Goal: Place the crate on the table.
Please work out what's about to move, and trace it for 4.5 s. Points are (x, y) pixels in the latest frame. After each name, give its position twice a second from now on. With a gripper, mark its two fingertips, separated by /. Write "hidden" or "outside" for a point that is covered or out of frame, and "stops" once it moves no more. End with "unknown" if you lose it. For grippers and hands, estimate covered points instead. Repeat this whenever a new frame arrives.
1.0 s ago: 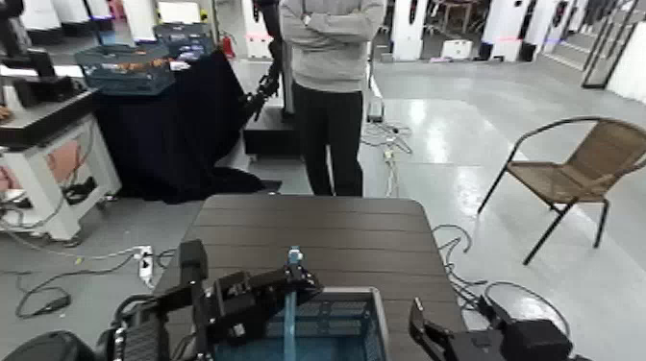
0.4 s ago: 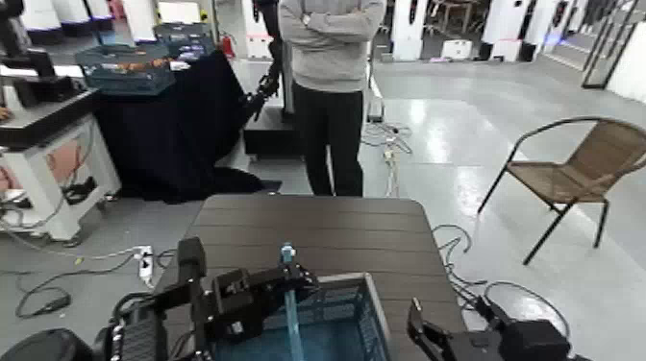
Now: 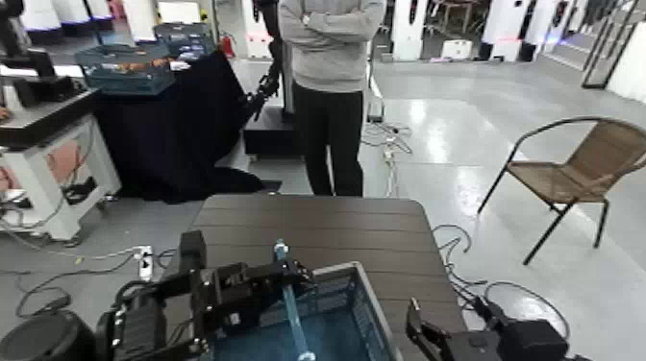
blue crate with handle: (300, 331) (301, 318) (305, 310) (310, 304) (313, 299) (310, 304) stops
robot's left gripper: (311, 276)/(311, 275) (315, 258)/(315, 257) (322, 244)/(322, 242) (329, 245)/(329, 244) (329, 242)/(329, 237) (312, 257)/(313, 230) (271, 259)/(279, 230) (233, 245)/(253, 233) (189, 255)/(227, 256) (155, 290)/(208, 292)
robot's right gripper: (414, 313)/(479, 307) (412, 312)/(476, 306) (408, 310)/(472, 304) (406, 307)/(469, 301) (404, 305)/(468, 299) (406, 306)/(469, 300) (408, 307)/(471, 301) (408, 308)/(471, 302) (411, 308)/(475, 303) (414, 309)/(478, 305)

